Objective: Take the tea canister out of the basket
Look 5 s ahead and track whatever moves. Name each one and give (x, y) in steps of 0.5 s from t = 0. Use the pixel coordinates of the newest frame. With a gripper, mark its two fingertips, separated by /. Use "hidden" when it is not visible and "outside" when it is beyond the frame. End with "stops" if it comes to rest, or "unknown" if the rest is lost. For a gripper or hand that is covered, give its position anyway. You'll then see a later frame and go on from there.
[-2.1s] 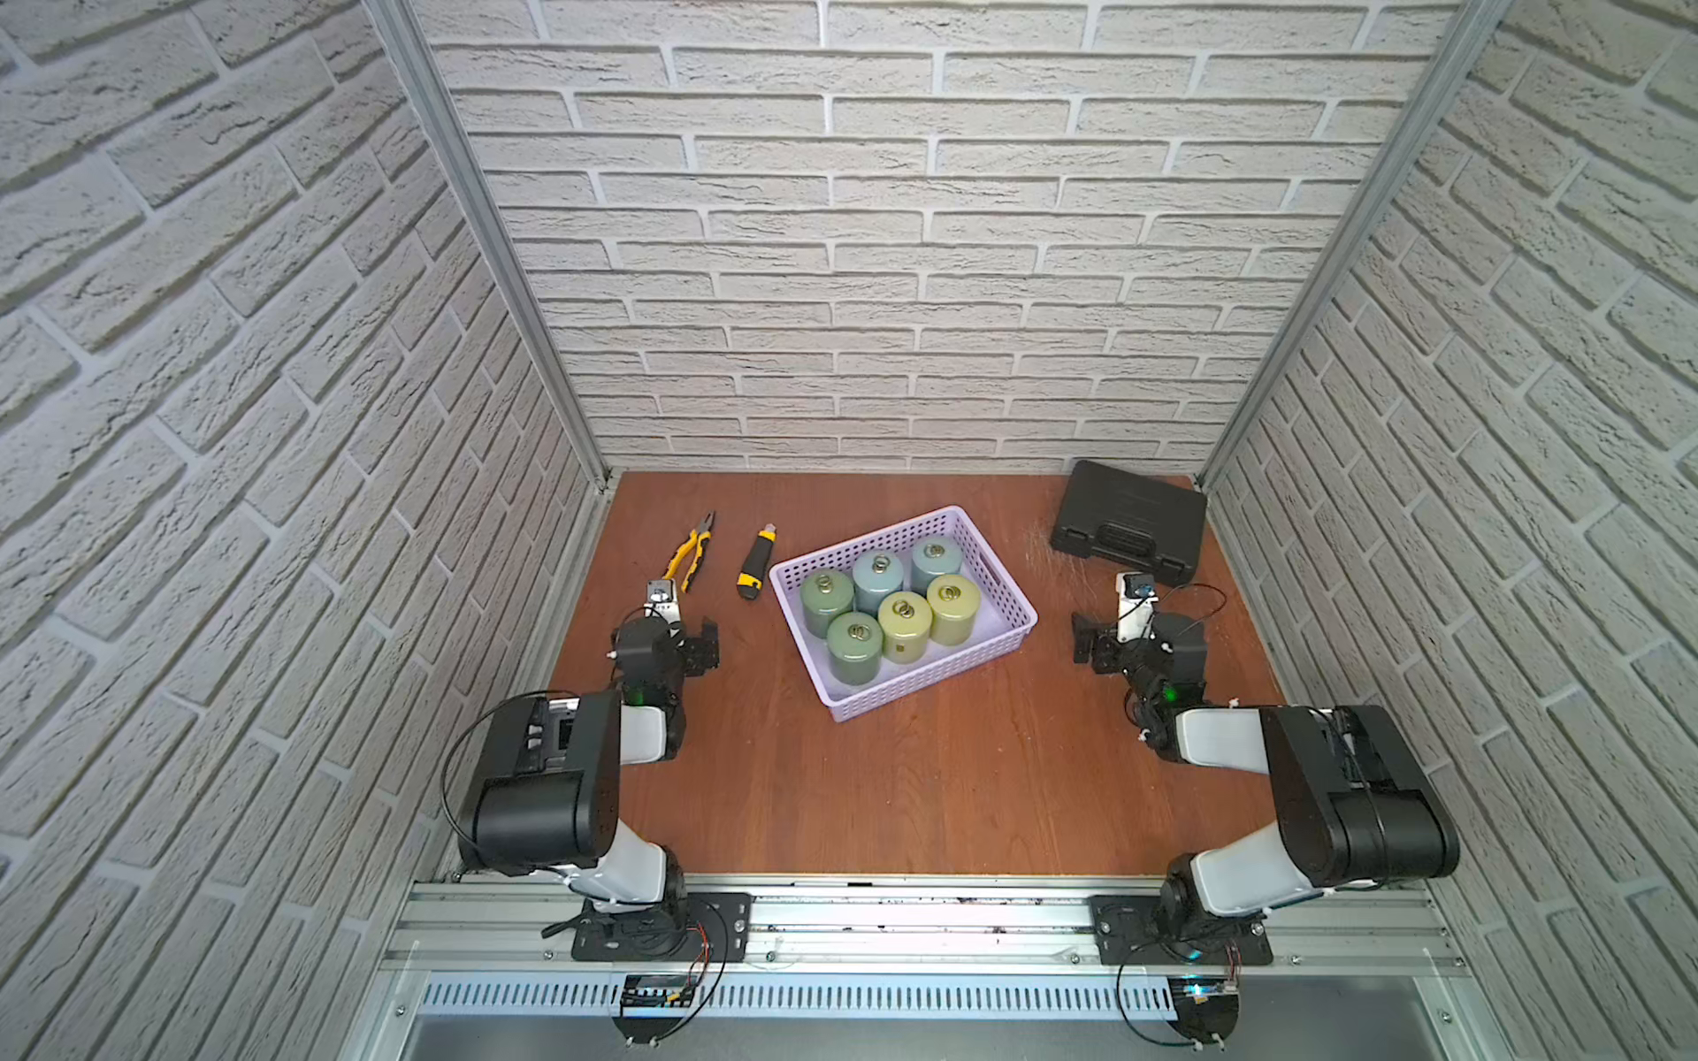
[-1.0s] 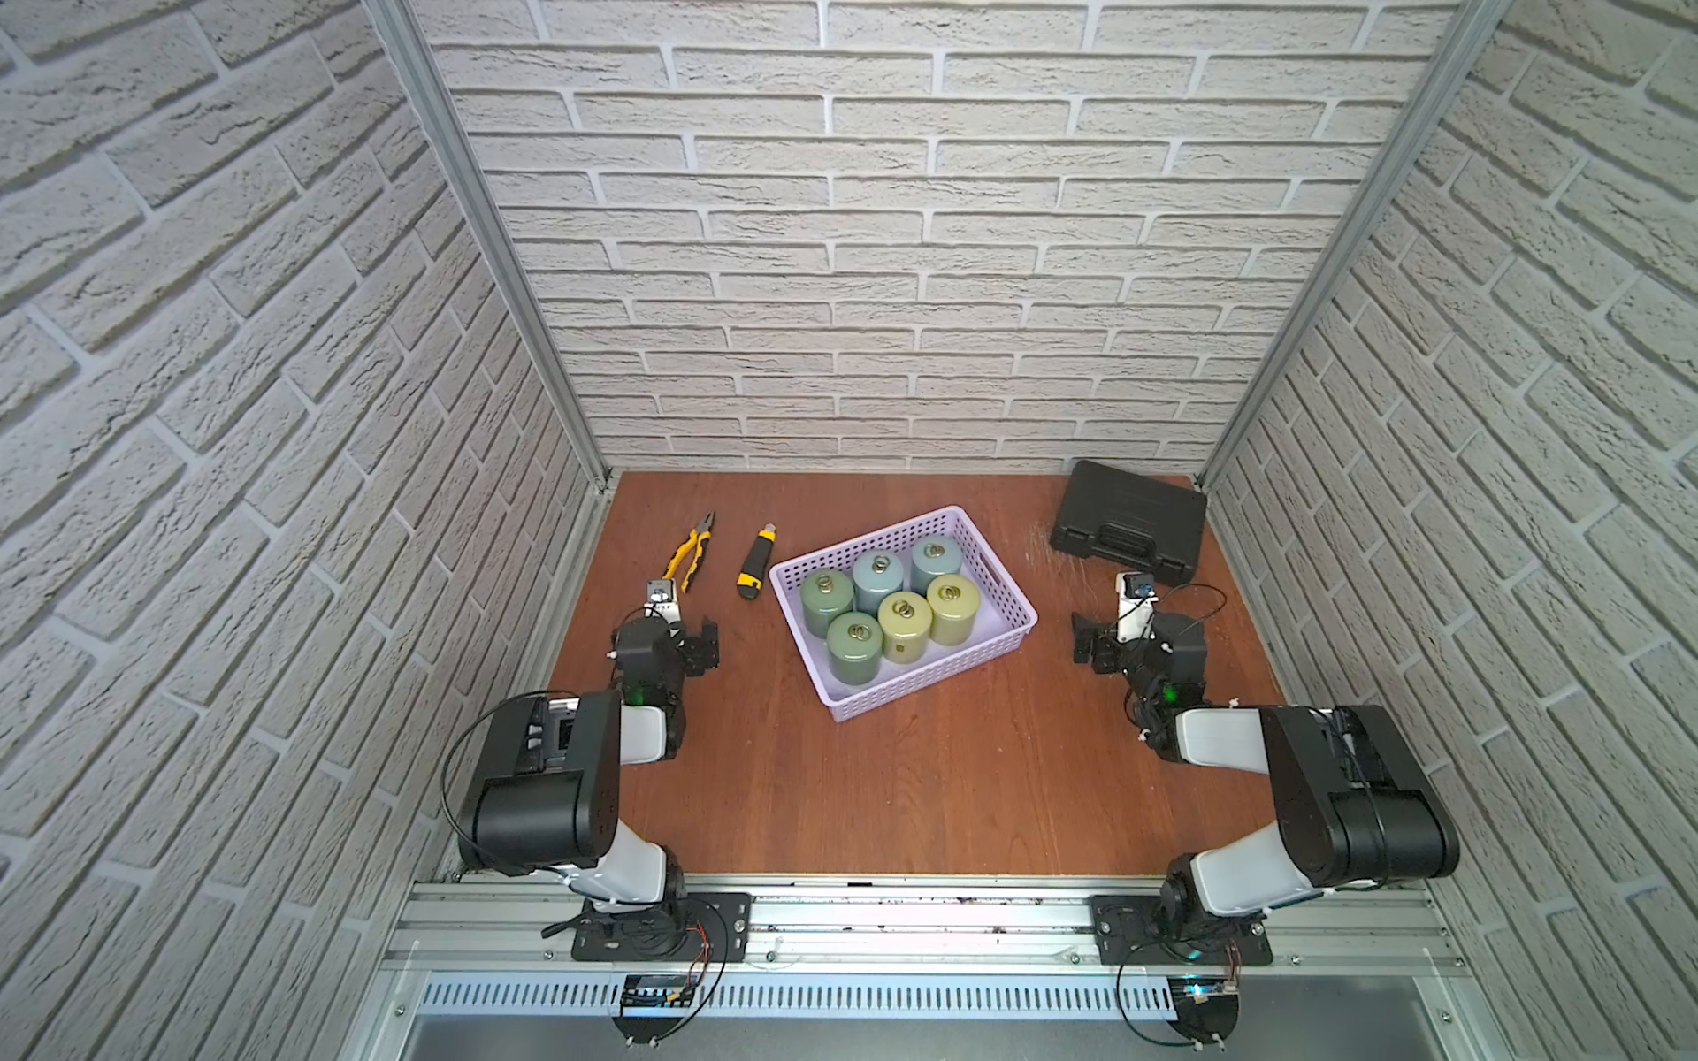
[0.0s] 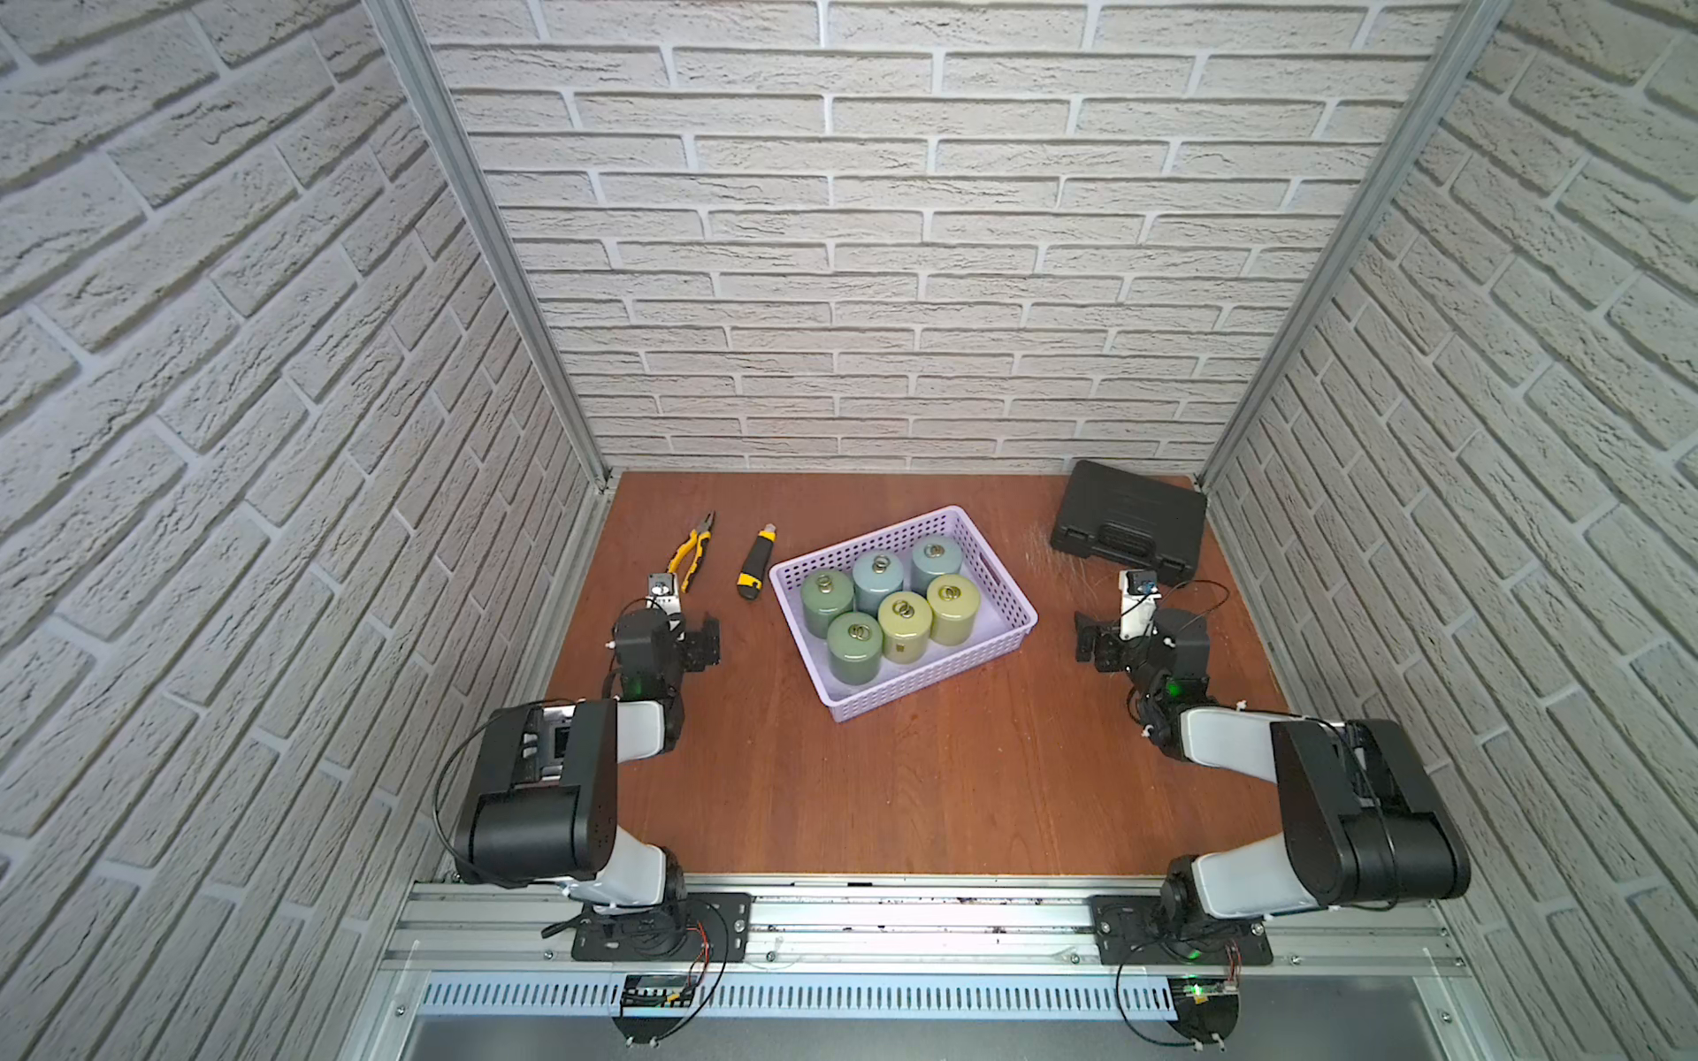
green tea canister: (828, 599) (828, 599) (828, 599) (828, 599) (828, 599) (828, 599) (830, 597) (843, 584) (850, 575) stops
light blue tea canister: (937, 568) (937, 568) (937, 568) (937, 568) (937, 568) (937, 568) (940, 568) (955, 568) (964, 570) stops
robot's left gripper: (642, 621)/(706, 619) (622, 598)/(688, 581) (684, 638)/(738, 606) (728, 653)/(777, 618) (765, 630)/(812, 597) (782, 604)/(820, 574) (789, 596)/(822, 570) (802, 571)/(833, 547) (810, 555)/(839, 532) stops
robot's right gripper: (1074, 616)/(1134, 611) (1075, 581)/(1133, 582) (1052, 603)/(1100, 613) (1035, 606)/(1071, 619) (1017, 605)/(1050, 617) (1009, 600)/(1038, 610) (1009, 603)/(1035, 613) (1018, 608)/(1032, 614) (1020, 613)/(1030, 617) (1022, 630)/(1030, 634) (1021, 634)/(1050, 646)

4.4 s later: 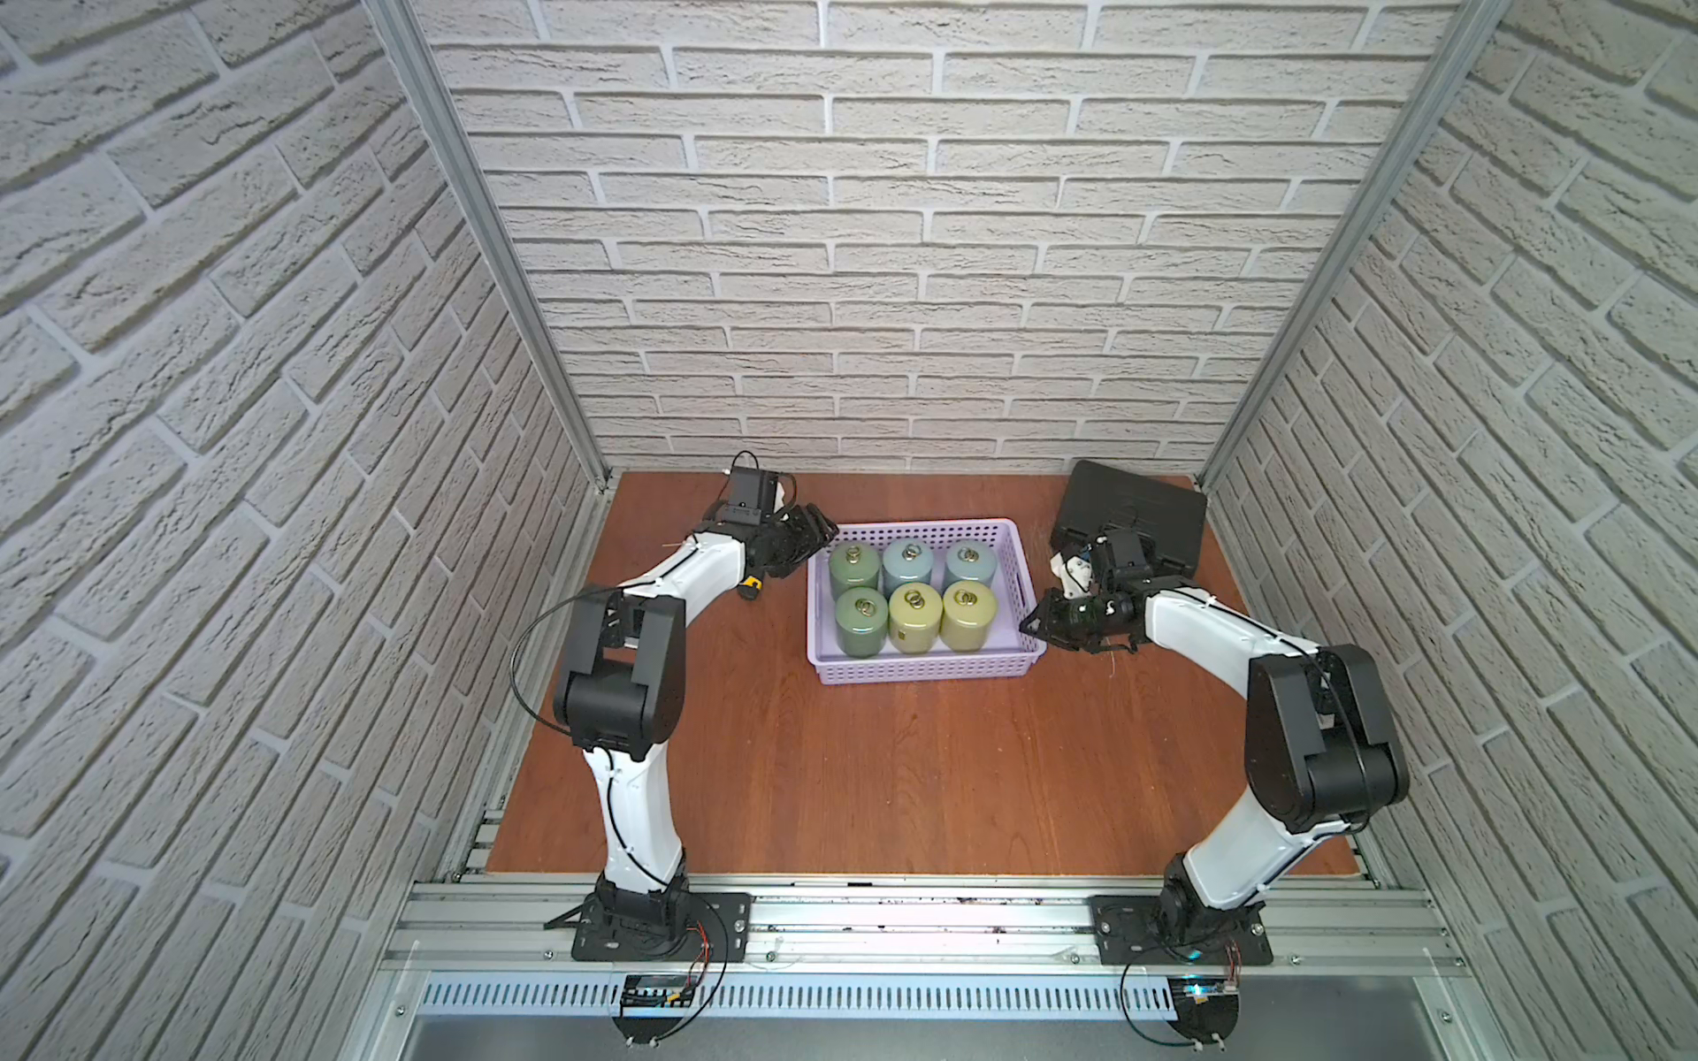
robot's left gripper: (812, 553)/(840, 530) (810, 556)/(845, 528) (767, 578)/(817, 548) (739, 618)/(799, 598) (726, 636)/(789, 618) (721, 649)/(784, 630) stops
robot's right gripper: (1021, 628)/(1029, 632) (1020, 634)/(1047, 646) (1024, 625)/(1071, 636) (1008, 620)/(1058, 616) (969, 622)/(1017, 604) (953, 633)/(1000, 610) (946, 621)/(992, 599) (943, 622)/(987, 601) (944, 621)/(986, 601) (954, 618)/(999, 598) (970, 602)/(1018, 581)

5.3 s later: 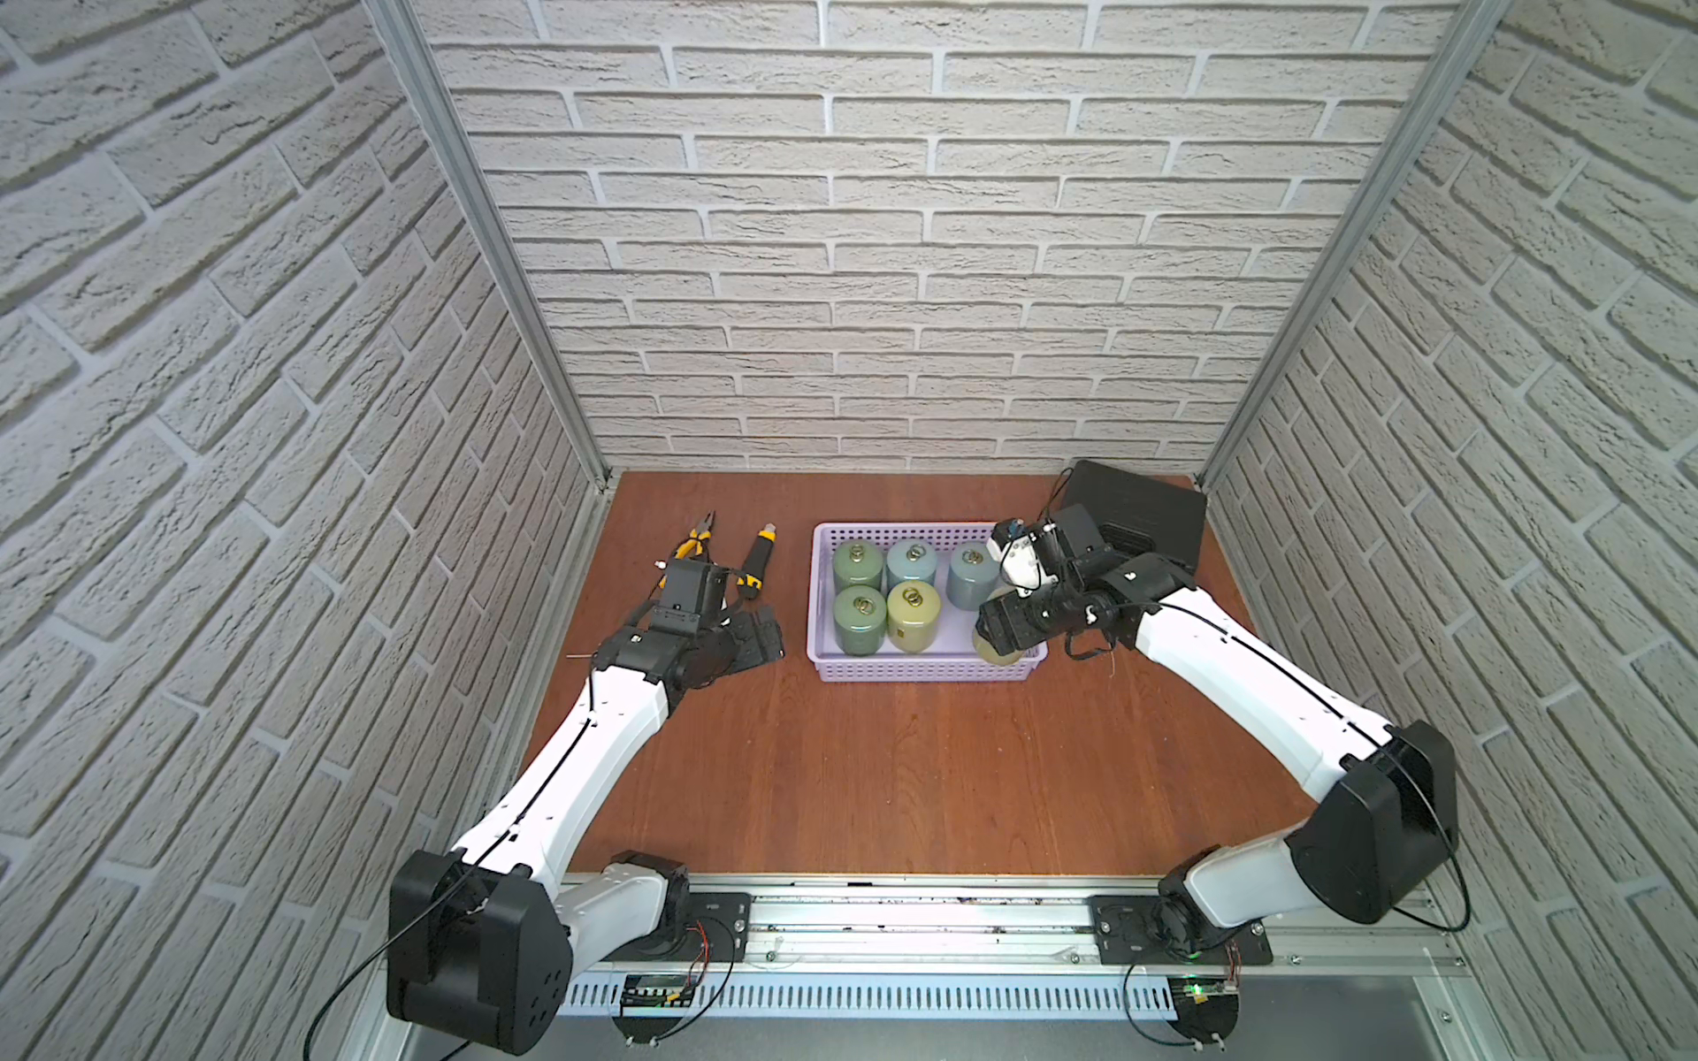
yellow tea canister: (1000, 634) (986, 709) (963, 761) (941, 795) (930, 814) hidden hidden hidden hidden (929, 828) (929, 828)
robot's left gripper: (716, 657)/(779, 635) (715, 660)/(778, 638) (715, 666)/(778, 643) (716, 666)/(779, 643) (718, 667)/(781, 644) (719, 667)/(782, 645) (722, 670)/(784, 648) (725, 665)/(787, 645) (739, 631)/(803, 619) (791, 609)/(855, 614) (813, 601)/(875, 617)
robot's right gripper: (979, 629)/(1027, 607) (966, 712)/(1013, 681) (944, 779)/(988, 737) (913, 820)/(954, 770) (908, 842)/(947, 790) (905, 852)/(943, 798) (901, 854)/(939, 800) (884, 844)/(931, 781) (891, 807)/(943, 745) (919, 753)/(980, 707) (967, 736)/(1033, 705)

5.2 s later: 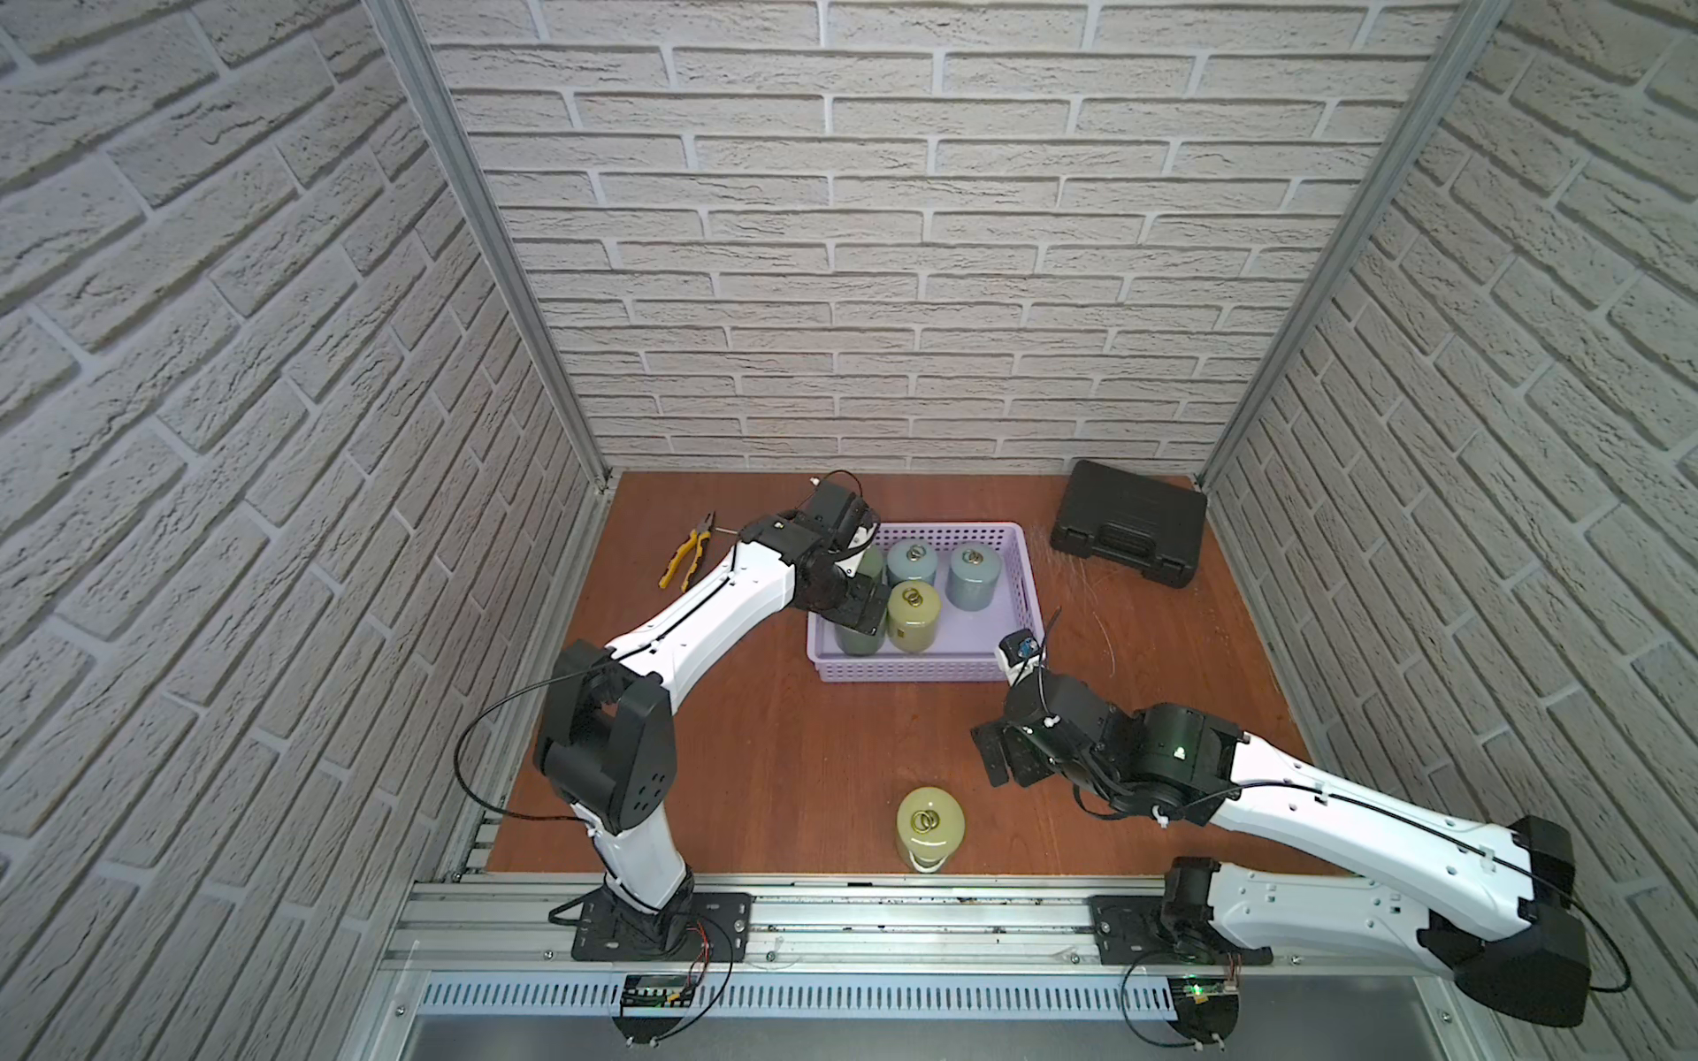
green tea canister: (860, 621) (860, 621) (860, 621) (860, 621) (860, 621) (856, 620) (848, 611) (834, 640) (833, 719) hidden hidden
robot's left gripper: (819, 600)/(880, 620) (834, 602)/(888, 630) (836, 603)/(888, 633) (839, 604)/(889, 634) (841, 607)/(885, 634) (835, 606)/(882, 631) (827, 578)/(879, 603) (803, 615)/(861, 644) (805, 694)/(863, 731) (809, 751)/(865, 792) (825, 775)/(881, 816)
robot's right gripper: (974, 733)/(1042, 704) (986, 732)/(1055, 706) (989, 731)/(1058, 706) (991, 730)/(1060, 706) (994, 732)/(1063, 708) (994, 732)/(1063, 708) (999, 728)/(1069, 706) (1001, 722)/(1073, 703) (1006, 730)/(1077, 716) (1016, 730)/(1088, 719) (1026, 731)/(1099, 722)

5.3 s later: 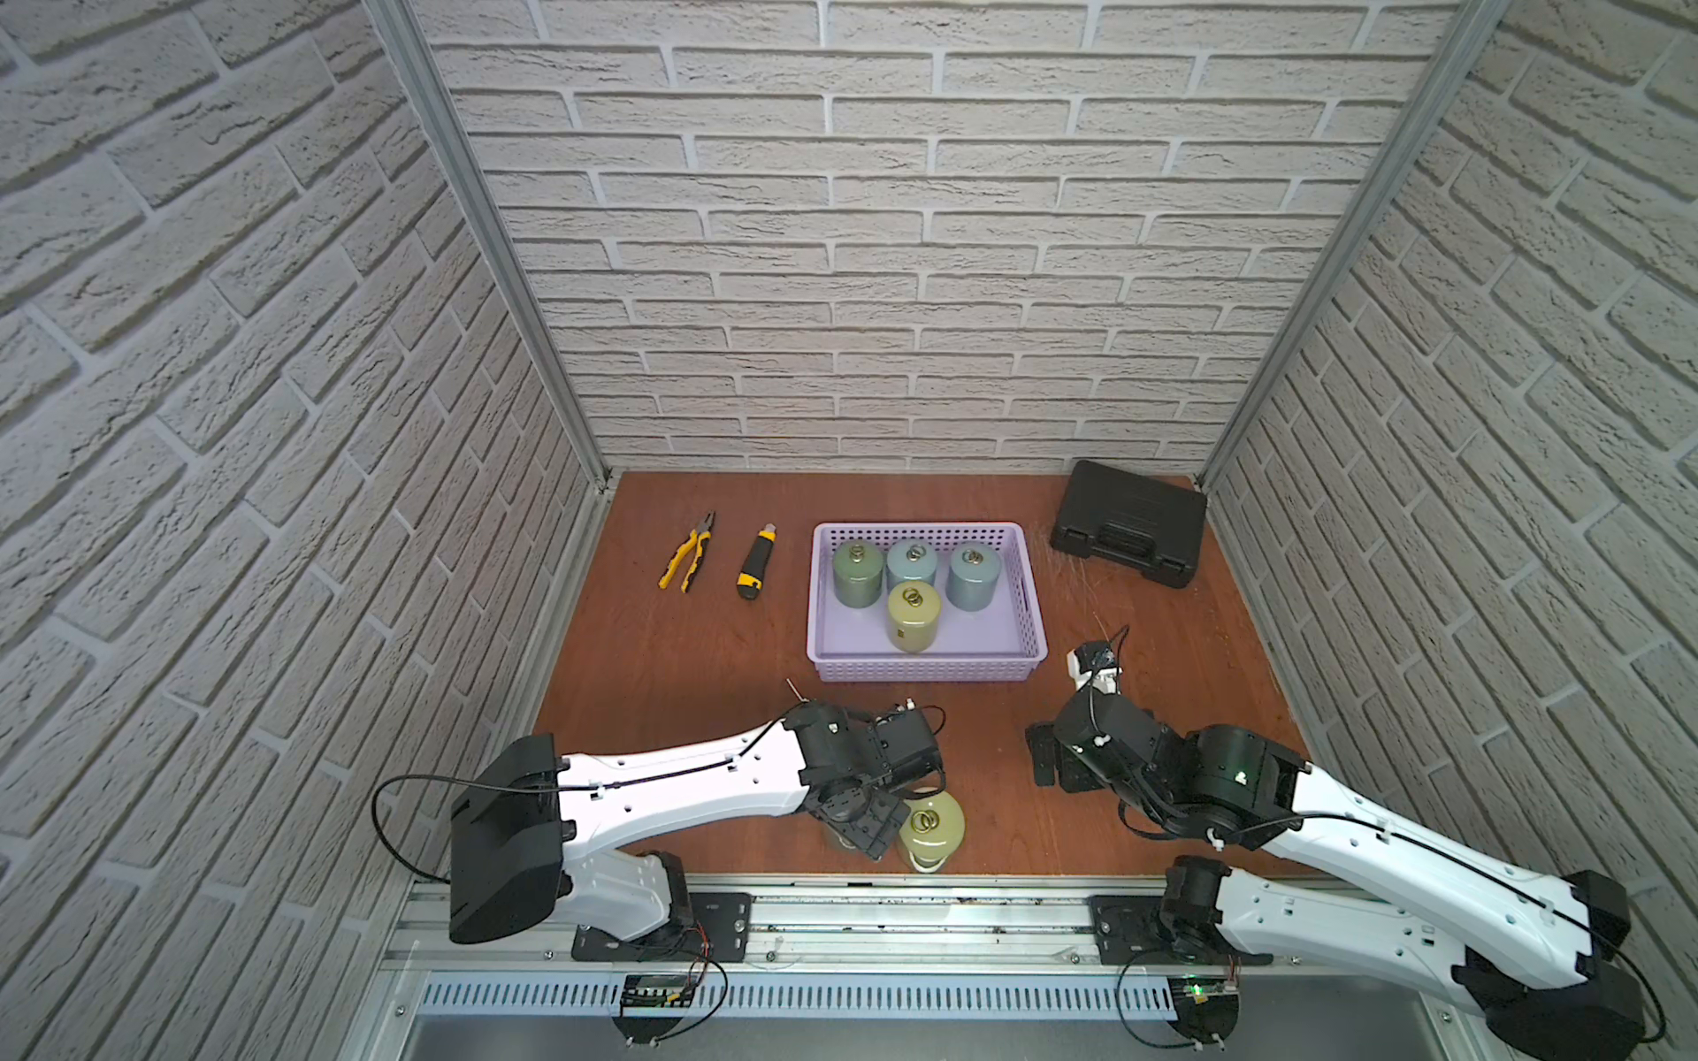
robot's left gripper: (824, 790)/(879, 831) (821, 803)/(876, 842) (815, 806)/(877, 847) (808, 799)/(873, 840) (798, 771)/(868, 805) (774, 742)/(849, 765) (760, 730)/(837, 748) stops
robot's right gripper: (1029, 734)/(1102, 725) (1030, 735)/(1103, 726) (1030, 735)/(1103, 726) (1002, 728)/(1074, 705) (947, 693)/(1013, 665) (906, 648)/(968, 626) (888, 634)/(949, 616) (883, 620)/(944, 606) stops

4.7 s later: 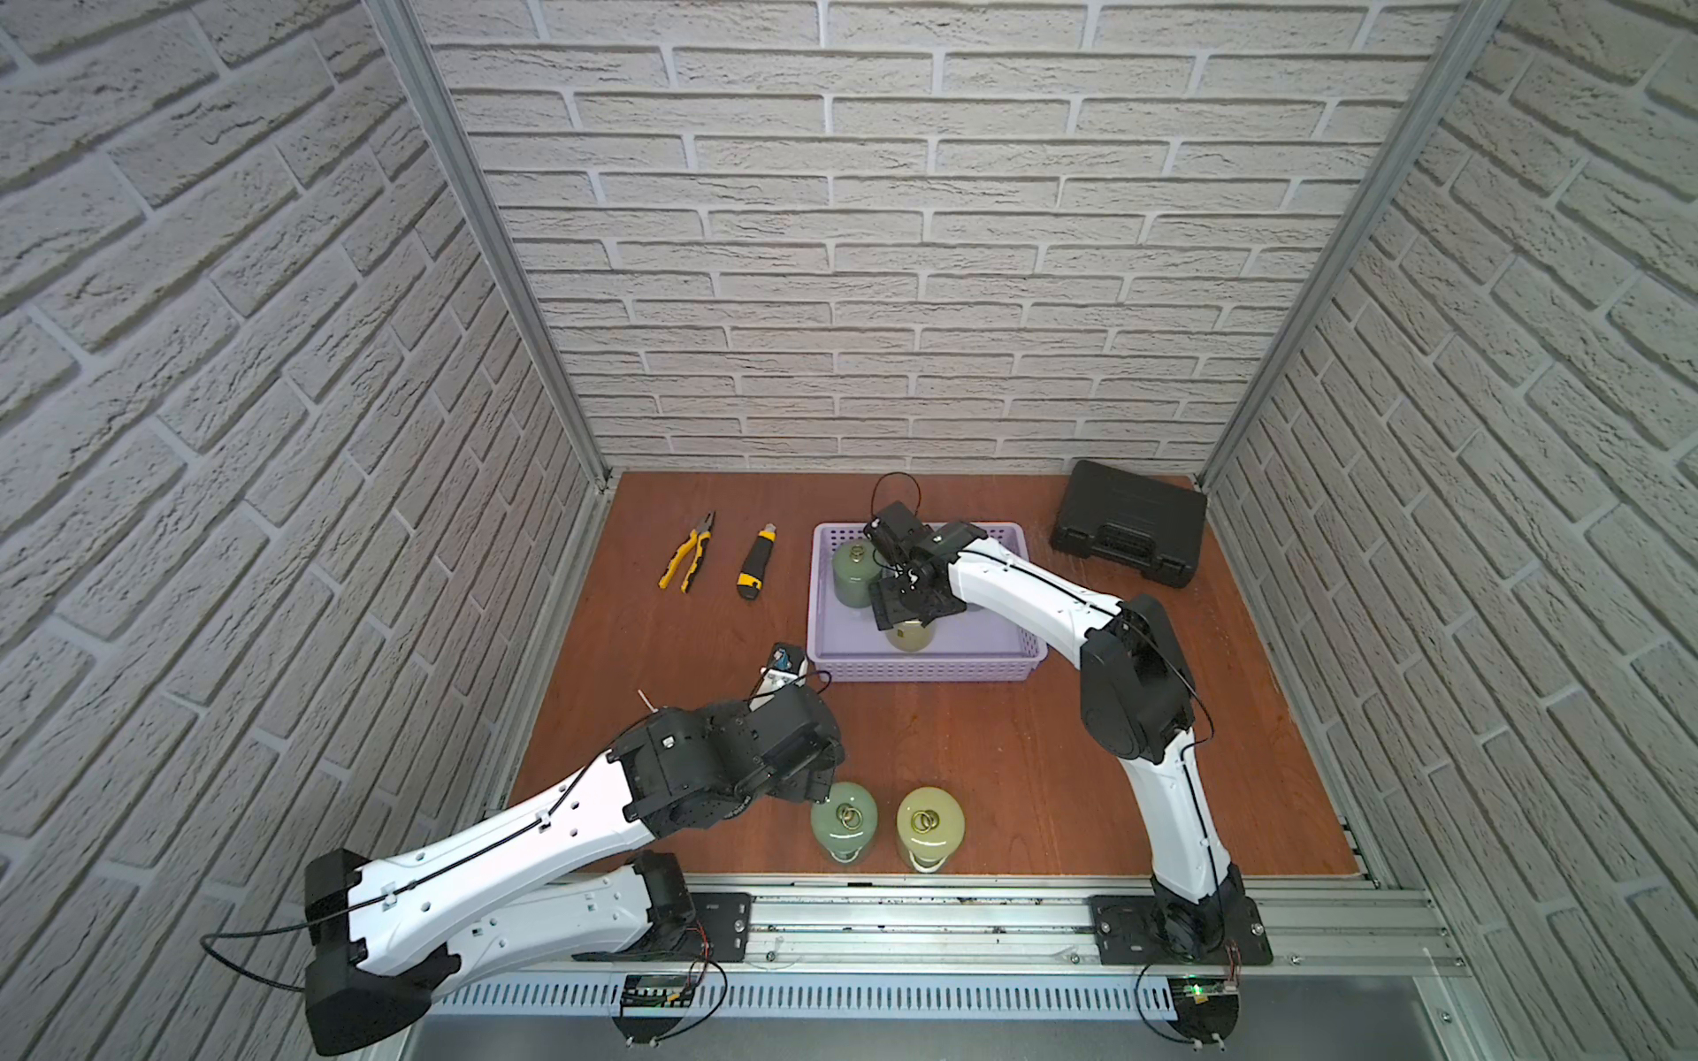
yellow tea canister: (913, 618) (914, 616) (925, 606) (958, 622) (998, 673) (1015, 735) (1019, 774) (1014, 803) (1009, 817) stops
robot's left gripper: (750, 734)/(826, 750) (751, 733)/(827, 749) (752, 732)/(828, 747) (757, 725)/(832, 742) (765, 714)/(840, 734) stops
robot's right gripper: (887, 613)/(938, 602) (892, 616)/(943, 604) (903, 594)/(958, 583) (935, 611)/(993, 599) (978, 664)/(1037, 652) (1002, 735)/(1063, 723) (1007, 782)/(1068, 769) (994, 802)/(1056, 788) (983, 817)/(1045, 802) (983, 829)/(1045, 815) (984, 831)/(1047, 820)

